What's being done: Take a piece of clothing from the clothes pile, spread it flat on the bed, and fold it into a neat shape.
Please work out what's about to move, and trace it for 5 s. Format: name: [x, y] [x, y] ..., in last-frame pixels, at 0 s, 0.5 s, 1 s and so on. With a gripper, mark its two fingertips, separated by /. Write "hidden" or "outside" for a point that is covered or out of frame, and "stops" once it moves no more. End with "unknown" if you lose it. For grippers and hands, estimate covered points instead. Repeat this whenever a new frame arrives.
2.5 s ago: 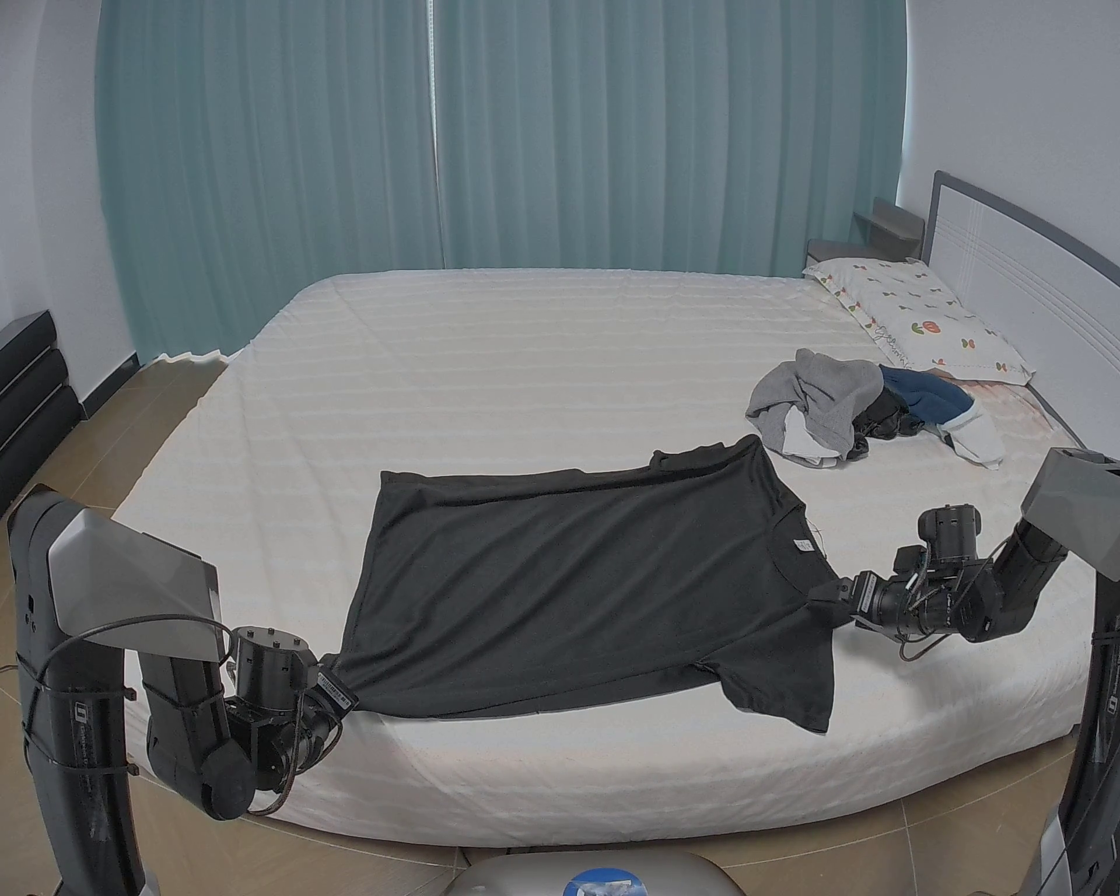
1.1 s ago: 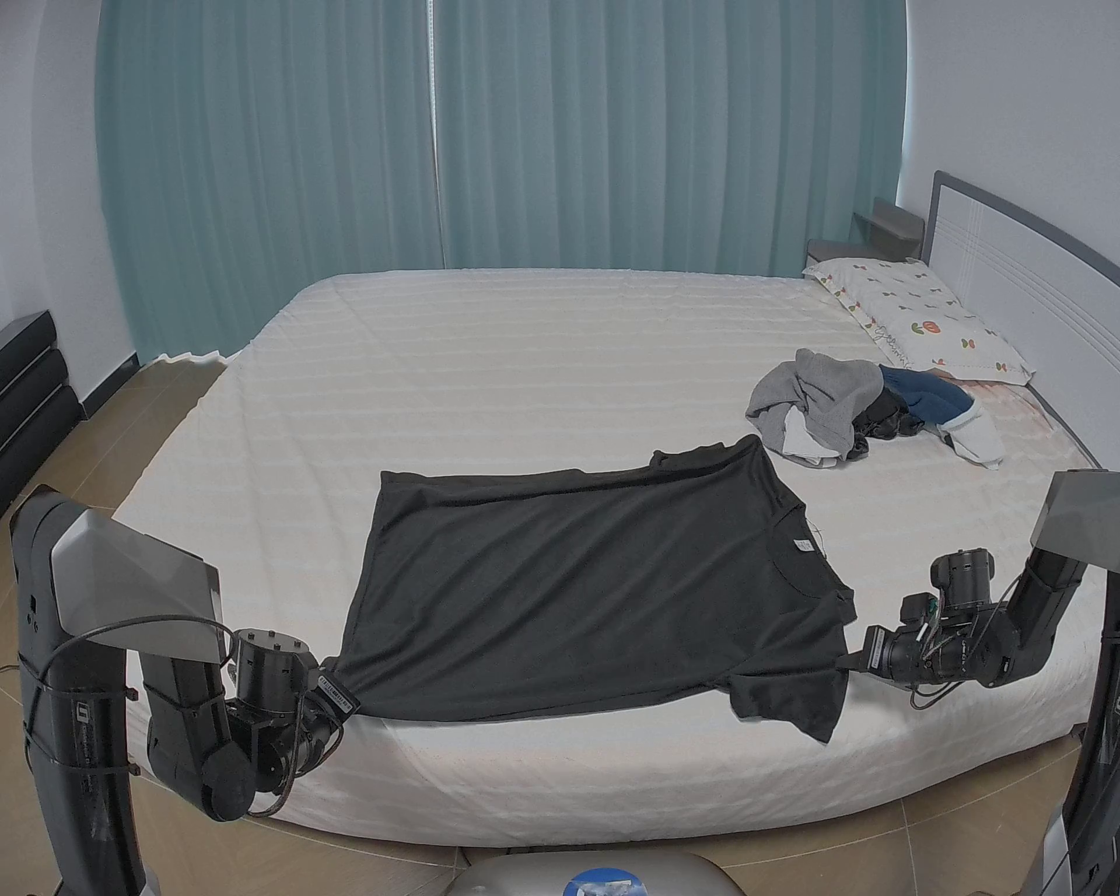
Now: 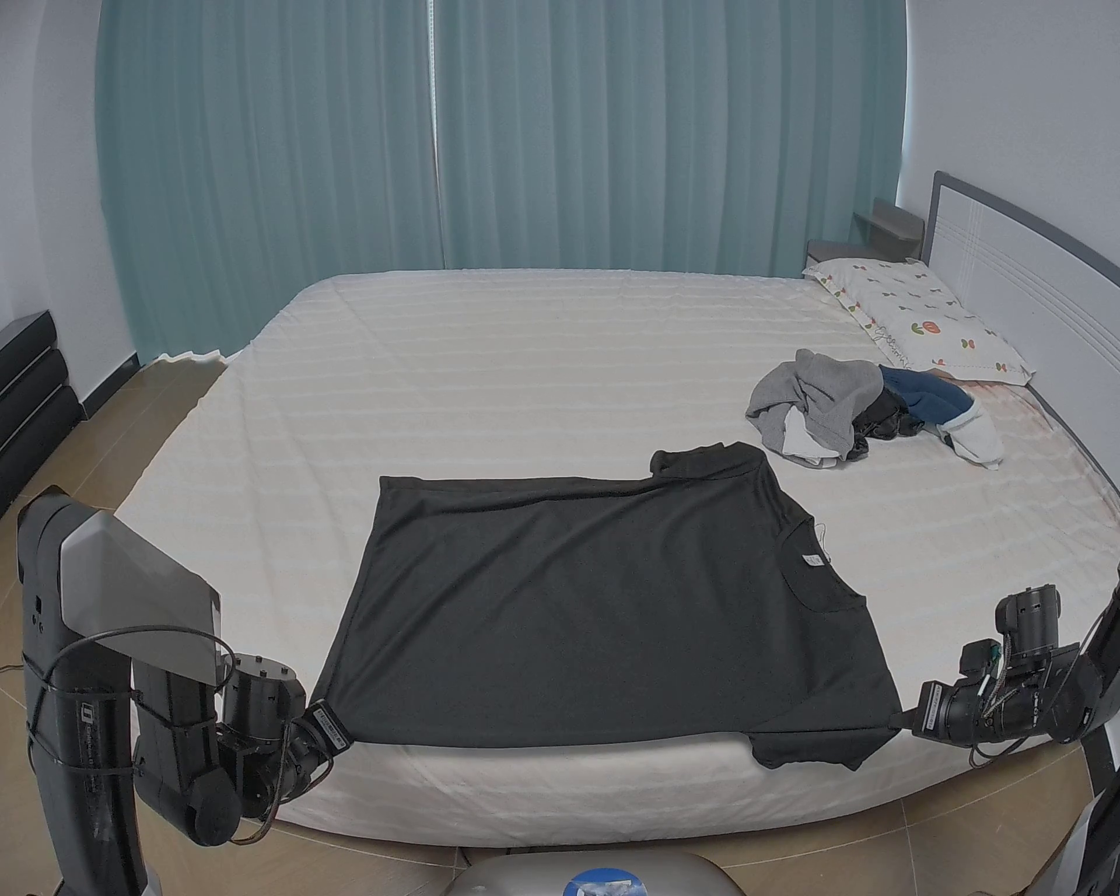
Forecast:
black t-shirt: [605, 611] [611, 630] [614, 644] [616, 656] [617, 638] [618, 614] [617, 606] stops
robot's left gripper: [322, 725]/[325, 723] [325, 763]/[330, 761] [328, 779]/[332, 778] [329, 804]/[333, 803] [331, 759]/[335, 758] [329, 676]/[333, 674] [330, 639]/[334, 637] [316, 651]/[320, 649] [332, 629]/[336, 627] [354, 617]/[358, 615] [365, 616]/[369, 614]
robot's right gripper: [896, 714]/[899, 715] [904, 735]/[907, 736] [911, 752]/[915, 752] [915, 758]/[918, 758] [915, 720]/[918, 720] [905, 642]/[908, 643] [892, 606]/[895, 607] [896, 619]/[899, 620] [888, 597]/[891, 598] [864, 588]/[866, 590] [849, 587]/[852, 589]

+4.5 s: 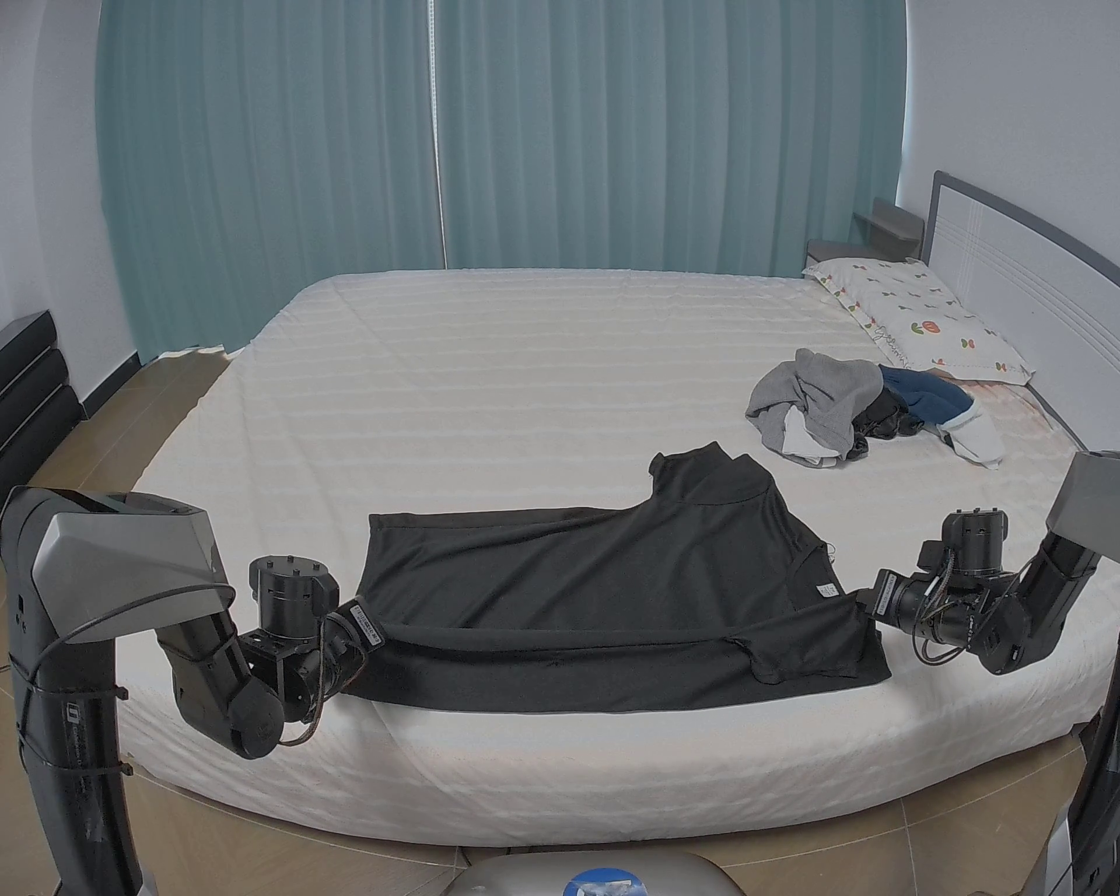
black t-shirt: [614, 599] [614, 599] [614, 599] [614, 605] [614, 621] [607, 631] [593, 632] [593, 632] [593, 636] [591, 655] [591, 655]
robot's left gripper: [354, 617]/[358, 615] [365, 616]/[369, 614] [339, 631]/[397, 592] [316, 617]/[367, 566] [317, 630]/[365, 576] [327, 640]/[377, 588] [326, 639]/[377, 587] [326, 637]/[376, 586] [321, 643]/[372, 591] [305, 661]/[368, 627] [312, 697]/[377, 664]
robot's right gripper: [864, 588]/[866, 590] [849, 587]/[852, 589] [823, 570]/[870, 602] [857, 580]/[894, 632] [859, 607]/[895, 664] [862, 606]/[897, 663] [857, 615]/[894, 670] [853, 627]/[890, 680] [851, 633]/[890, 685] stops

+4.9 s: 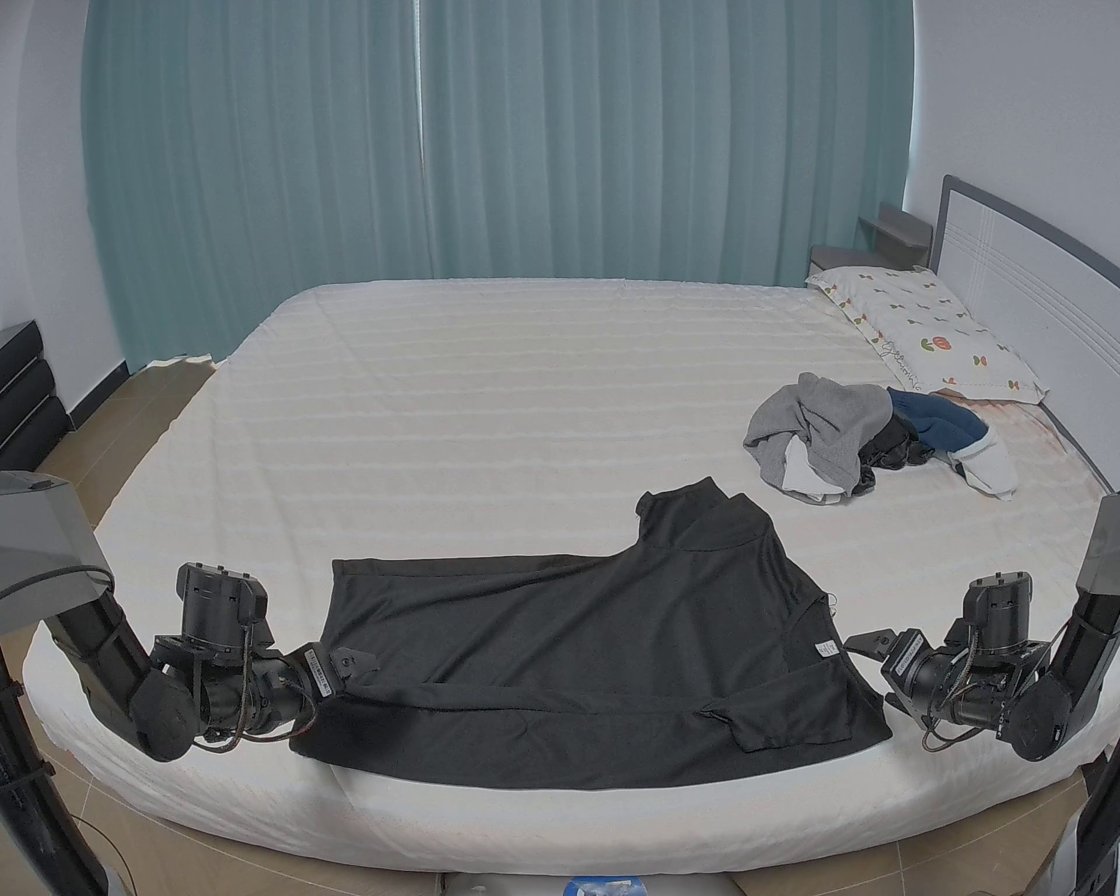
robot's left gripper: [308, 698]/[374, 665] [331, 693]/[393, 655] [321, 646]/[363, 587] [314, 640]/[362, 594] [323, 653]/[373, 615] [335, 643]/[338, 641] [315, 651]/[318, 649] stops
robot's right gripper: [850, 637]/[889, 689] [850, 638]/[890, 689] [851, 636]/[890, 687] [851, 638]/[890, 689] [850, 639]/[889, 689] [852, 638]/[891, 689] [850, 631]/[891, 679] [833, 610]/[879, 646] [793, 630]/[840, 650] [797, 630]/[844, 648] [810, 650]/[855, 656]

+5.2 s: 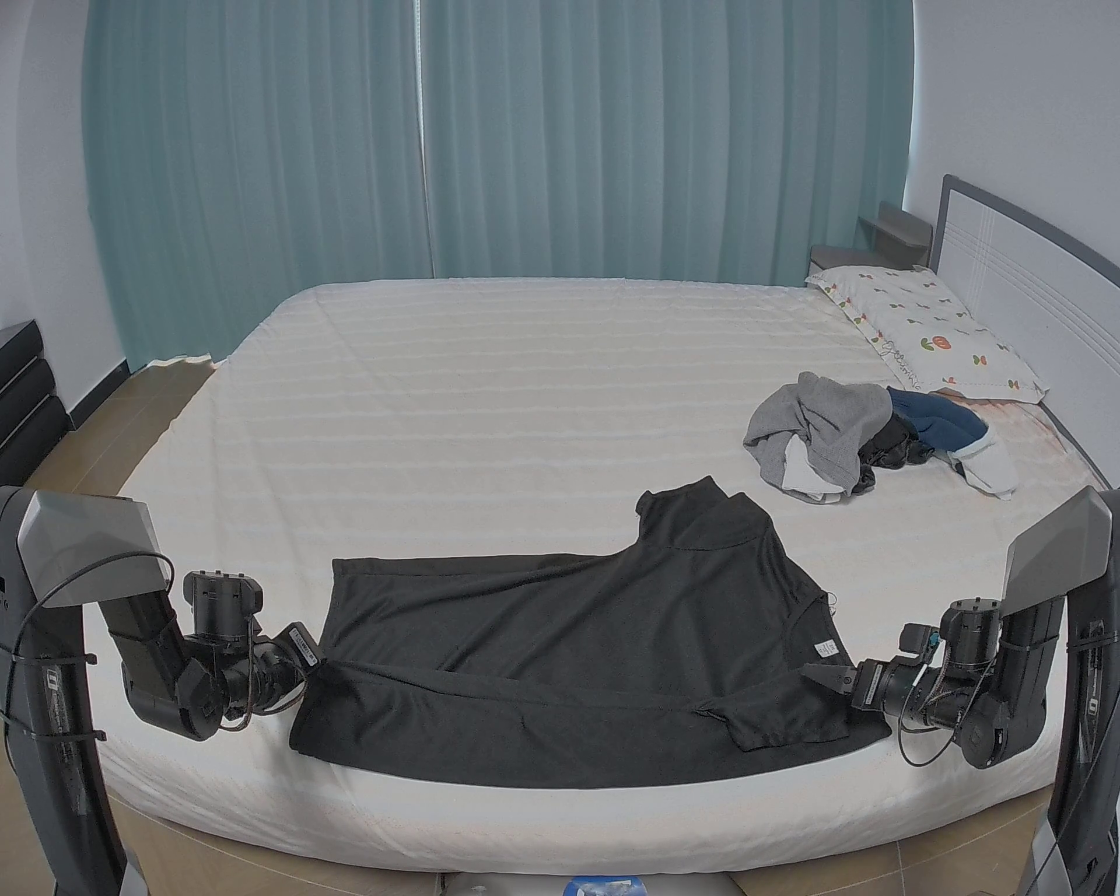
robot's left gripper: [314, 658]/[317, 655] [314, 657]/[317, 655] [310, 657]/[313, 654] [308, 653]/[311, 651] [290, 636]/[293, 633] [270, 643]/[273, 641] [288, 633]/[298, 628] [324, 648]/[380, 617] [344, 645]/[405, 621] [354, 652]/[385, 641] [339, 652]/[342, 651]
robot's right gripper: [808, 660]/[853, 667] [832, 665]/[835, 665] [838, 641]/[840, 641] [845, 628]/[847, 629] [849, 626]/[852, 627] [882, 631]/[884, 631] [883, 639]/[885, 639] [869, 641]/[870, 642] stops

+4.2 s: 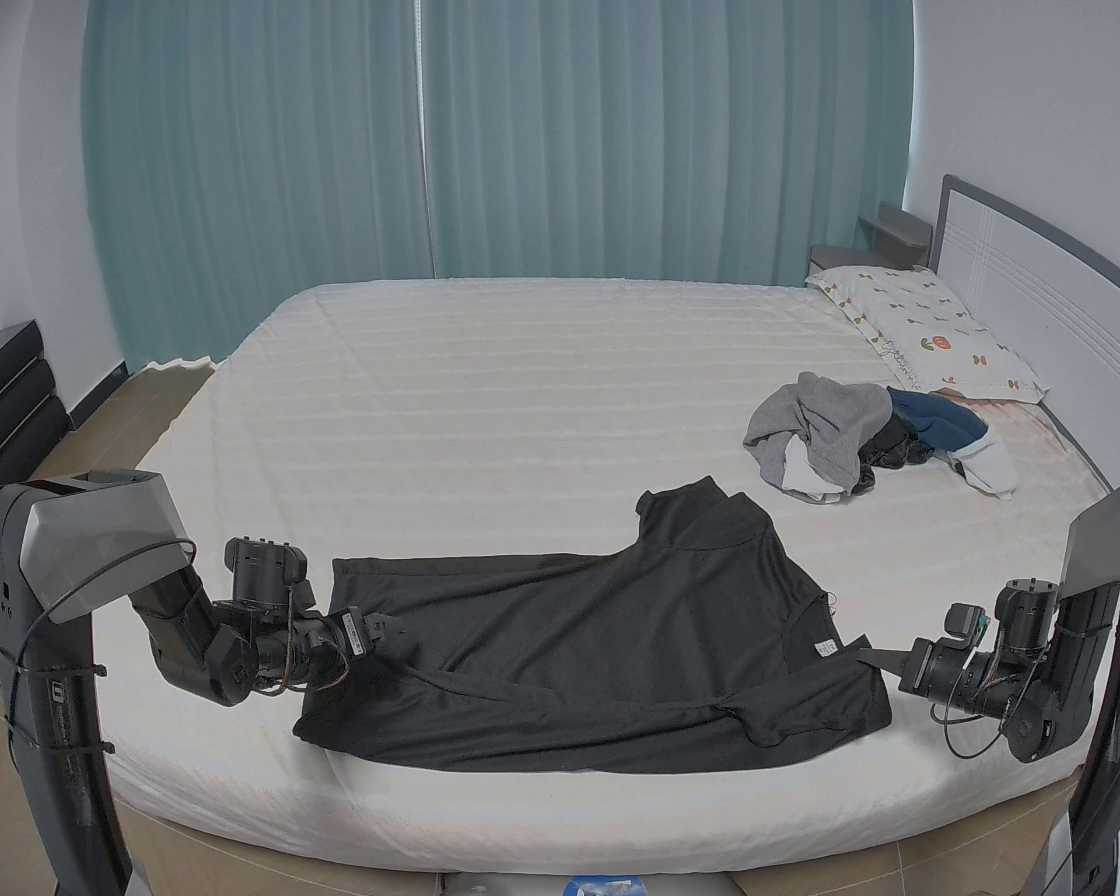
robot's left gripper: [339, 650]/[401, 627] [357, 649]/[361, 648] [321, 651]/[325, 649] [283, 657]/[286, 655] [263, 672]/[267, 671] [258, 687]/[261, 686] [271, 662]/[275, 660] [288, 655]/[292, 653] [301, 661]/[305, 659] [273, 676]/[334, 650] [264, 676]/[322, 642]
robot's right gripper: [864, 646]/[866, 646] [864, 646]/[865, 647] [871, 646]/[873, 647] [885, 653]/[887, 653] [894, 644]/[896, 644] [900, 658]/[902, 658] [881, 640]/[883, 641] [848, 632]/[851, 633] [837, 634]/[840, 635] [814, 618]/[857, 634] [821, 600]/[862, 622]

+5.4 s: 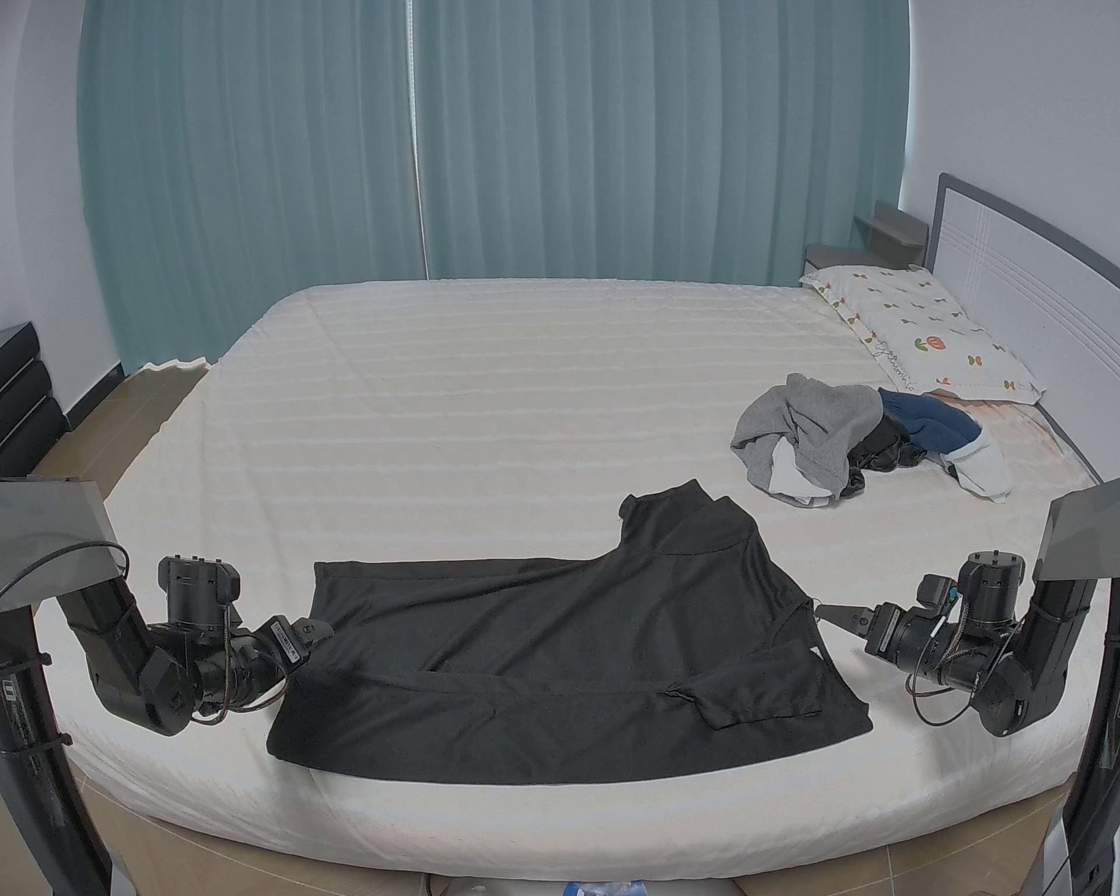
robot's left gripper: [272, 674]/[326, 633] [273, 649]/[326, 605] [297, 592]/[348, 549] [301, 599]/[348, 558] [318, 589]/[342, 568] [316, 567]/[319, 564] [316, 563]/[318, 559] [316, 564]/[319, 560] [315, 563]/[318, 560] [310, 559]/[313, 555] [292, 542]/[294, 539]
robot's right gripper: [821, 603]/[861, 624] [815, 610]/[856, 631] [811, 617]/[853, 637] [809, 619]/[850, 639] [807, 618]/[849, 638] [802, 586]/[845, 604] [757, 524]/[805, 545] [718, 514]/[769, 533] [730, 524]/[764, 536] [762, 521]/[765, 522] [775, 504]/[778, 505]

